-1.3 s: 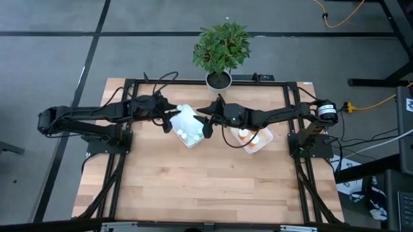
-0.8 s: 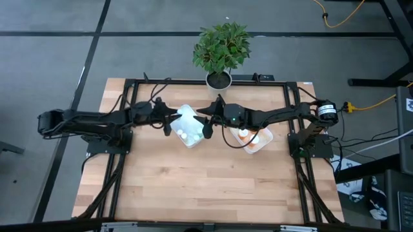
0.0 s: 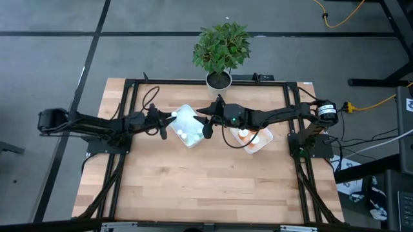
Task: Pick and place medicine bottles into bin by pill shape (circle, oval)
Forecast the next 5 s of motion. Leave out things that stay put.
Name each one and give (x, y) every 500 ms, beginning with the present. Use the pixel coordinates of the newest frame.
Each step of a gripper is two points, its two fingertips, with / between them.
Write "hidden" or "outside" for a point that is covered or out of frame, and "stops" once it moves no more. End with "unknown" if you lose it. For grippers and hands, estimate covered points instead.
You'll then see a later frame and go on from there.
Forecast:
small white-capped medicine bottle: (175, 117) (175, 118) (176, 121) (177, 123) (177, 124) stops
robot's left gripper: (175, 115)/(176, 117) (175, 116)/(176, 118) (177, 119)/(178, 121) (177, 121)/(178, 123) (178, 124)/(179, 127) (178, 124)/(180, 127) (177, 124)/(180, 128) (179, 120)/(181, 124) (175, 118)/(176, 123) (171, 129)/(172, 134) (168, 132)/(168, 137)

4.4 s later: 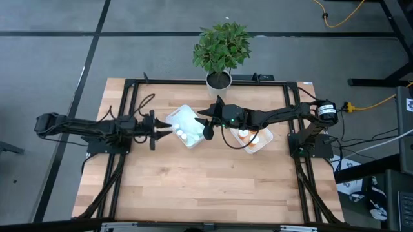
robot's left gripper: (172, 126)/(173, 131) (168, 132)/(168, 137) stops
robot's right gripper: (195, 118)/(198, 112) (195, 118)/(198, 112) (195, 118)/(198, 112) (195, 118)/(198, 112) (195, 119)/(198, 112) (195, 119)/(198, 113) (209, 129)/(210, 121) (251, 136)/(249, 128) (267, 137)/(264, 129) (270, 136)/(267, 128) (270, 142)/(266, 135)

